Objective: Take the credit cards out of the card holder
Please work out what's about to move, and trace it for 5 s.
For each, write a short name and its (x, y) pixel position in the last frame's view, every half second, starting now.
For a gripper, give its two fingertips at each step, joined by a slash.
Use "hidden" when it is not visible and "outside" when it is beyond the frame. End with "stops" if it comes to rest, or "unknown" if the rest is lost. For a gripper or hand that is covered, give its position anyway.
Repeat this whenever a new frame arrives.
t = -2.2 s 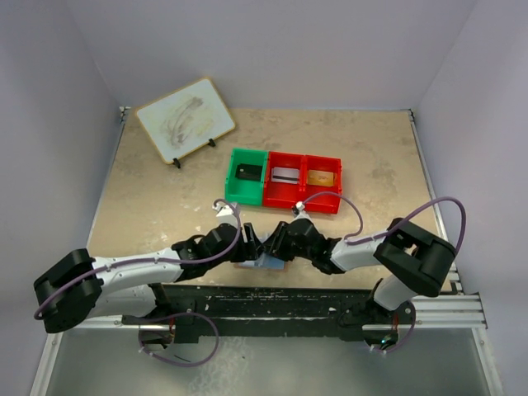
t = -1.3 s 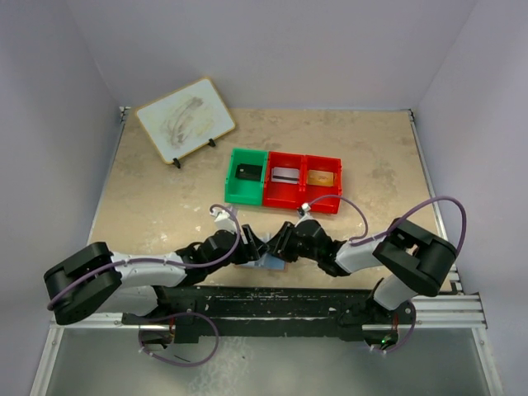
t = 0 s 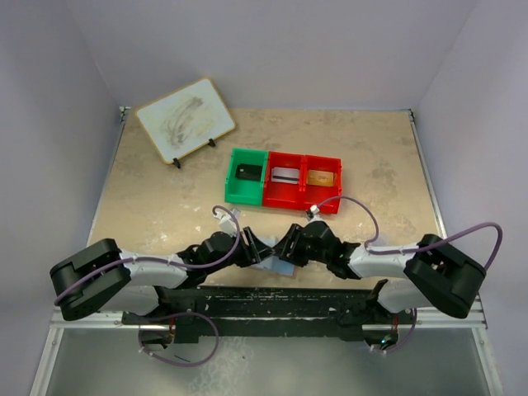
robot's left gripper: (265, 256)/(275, 254) (267, 266)/(276, 265) (286, 259)/(295, 259) (281, 263)/(292, 265) (247, 245)/(264, 246) (209, 246)/(231, 240) (208, 245)/(230, 238) (208, 247)/(231, 242) (210, 247)/(232, 242) (211, 249)/(234, 243) (227, 244)/(244, 239)
robot's right gripper: (270, 250)/(279, 255) (276, 241)/(287, 247) (290, 227)/(304, 234) (291, 224)/(303, 230) (278, 229)/(292, 232) (256, 237)/(276, 238) (255, 238)/(275, 240) (259, 243)/(277, 244) (259, 246)/(277, 248) stops

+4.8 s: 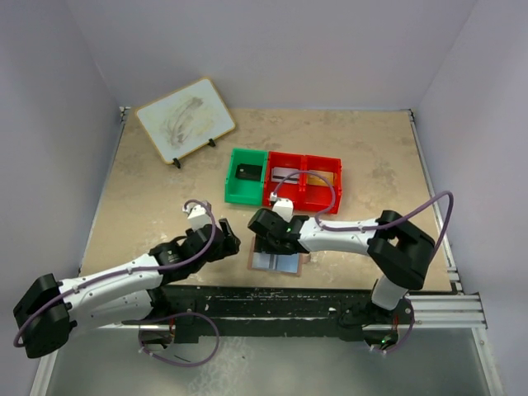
robot's left gripper: (218, 246)/(238, 241) (239, 251)/(253, 249) (250, 257)/(262, 256) (254, 256)/(260, 256) (262, 252)/(270, 251) (276, 256)/(286, 257) (268, 249)/(279, 249) (231, 241)/(245, 239) (235, 247)/(248, 245) (243, 244)/(250, 243) (249, 252)/(252, 252)
robot's right gripper: (258, 247)/(276, 249) (254, 244)/(270, 246) (251, 242)/(266, 245) (250, 241)/(266, 245) (263, 225)/(286, 232) (293, 224)/(316, 235) (286, 228)/(304, 236) (264, 236)/(273, 238) (258, 248)/(266, 250) stops

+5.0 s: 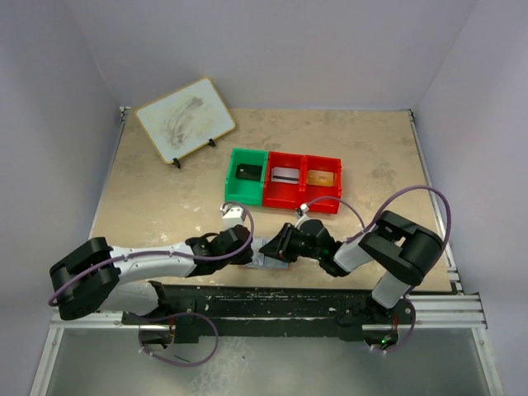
silver credit card: (255, 251) (255, 251) (255, 251) (257, 251) (260, 252) (263, 252) (264, 252) (265, 252) (265, 252) stops
robot's right gripper: (260, 250)/(264, 252) (261, 251)/(263, 252) (261, 251)/(261, 251) (264, 252)/(264, 252) (267, 252)/(267, 252) (270, 253)/(270, 253) stops

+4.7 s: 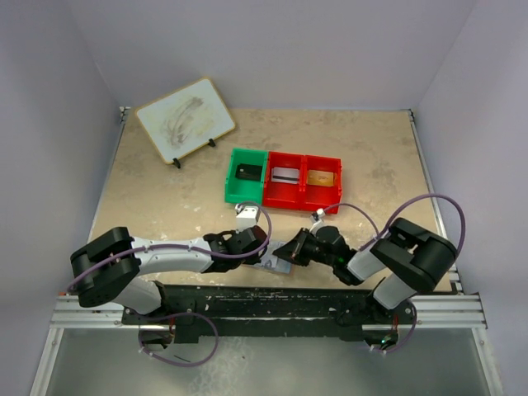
silver credit card: (269, 253) (269, 253) (274, 253) (281, 243) (294, 228) (300, 212) (297, 190) hidden hidden hidden hidden
robot's left gripper: (255, 252)/(257, 252) (255, 252)/(257, 252) (252, 252)/(254, 252) (252, 252)/(253, 252) (245, 245)/(254, 245) (210, 226)/(229, 222) (179, 199)/(204, 195) (168, 206)/(194, 202) (162, 202)/(189, 196) stops
robot's right gripper: (274, 252)/(274, 252) (270, 250)/(271, 251) (277, 249)/(277, 249) (283, 245)/(283, 245) (298, 227)/(298, 227) (304, 218)/(304, 218) (300, 191)/(300, 191) (287, 181)/(287, 181) (283, 170)/(283, 170) stops

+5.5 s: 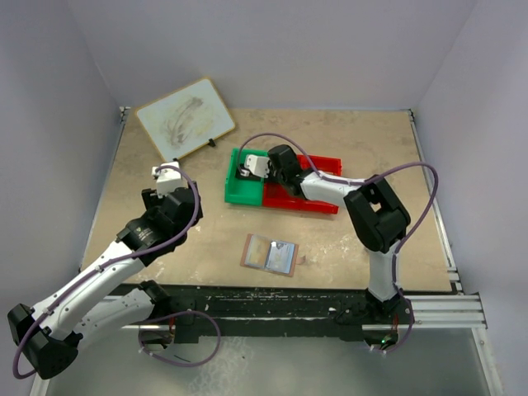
brown card holder with clear sleeves: (269, 256) (269, 256) (269, 256) (269, 256) (269, 256) (269, 256) (269, 256) (270, 253) (268, 250) (273, 254) (279, 260)
robot's left gripper: (163, 205)/(191, 200) (164, 205)/(192, 201) (165, 206)/(192, 201) (166, 206)/(194, 202) (168, 207)/(196, 204) (188, 207)/(214, 205) (241, 221)/(264, 224) (253, 226)/(274, 232) (256, 235)/(274, 241) (260, 259)/(278, 265) (268, 266)/(286, 272)
robot's right gripper: (284, 167)/(284, 167) (285, 170)/(285, 168) (284, 178)/(285, 172) (283, 172)/(285, 166) (283, 168)/(290, 160) (274, 240)/(281, 237) (260, 272)/(269, 271) (267, 274)/(278, 276) (284, 240)/(294, 244) (272, 231)/(282, 233) (266, 236)/(277, 234)

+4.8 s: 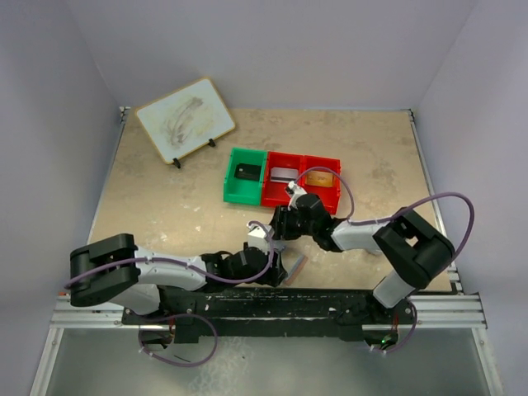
robot's left gripper: (269, 268)/(286, 273) (255, 257)/(274, 262) (250, 237)/(268, 242) (259, 241)/(272, 247) (259, 245)/(265, 248) (259, 247)/(264, 248) (259, 247)/(263, 248) (260, 247)/(264, 248) (261, 248)/(265, 249) (258, 242)/(263, 244) (255, 237)/(261, 238)
robot's right gripper: (263, 234)/(272, 233) (277, 229)/(289, 230) (272, 251)/(280, 253) (275, 256)/(281, 260) (277, 255)/(281, 259) (276, 255)/(277, 256) (277, 256)/(277, 256) (276, 256)/(277, 258) (277, 251)/(277, 251) (285, 240)/(289, 244) (291, 242)/(294, 247)

